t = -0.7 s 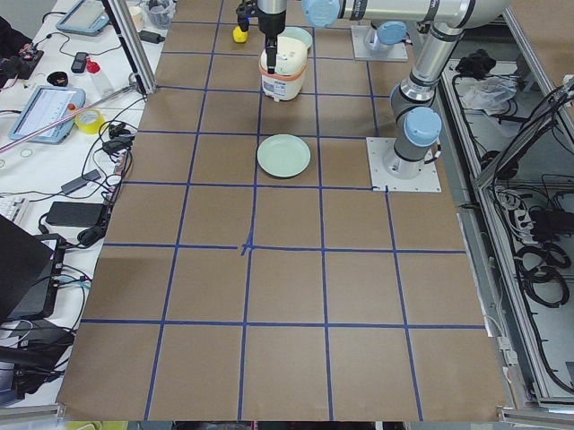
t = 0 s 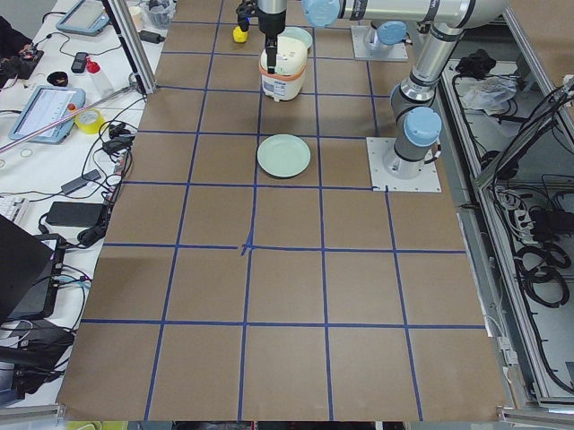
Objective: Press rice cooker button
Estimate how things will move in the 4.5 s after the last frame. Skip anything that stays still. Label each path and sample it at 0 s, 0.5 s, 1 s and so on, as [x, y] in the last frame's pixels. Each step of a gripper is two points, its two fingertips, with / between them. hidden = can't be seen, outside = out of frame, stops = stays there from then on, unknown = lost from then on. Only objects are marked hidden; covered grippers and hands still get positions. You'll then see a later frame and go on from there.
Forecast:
right gripper: [272, 24]/[272, 23] [272, 24]/[272, 23] [272, 24]/[272, 23] [277, 25]/[277, 24] [281, 28]/[281, 27] [285, 34]/[285, 33] [287, 39]/[287, 38] [287, 40]/[287, 39] [283, 34]/[283, 33] [280, 28]/[280, 27]

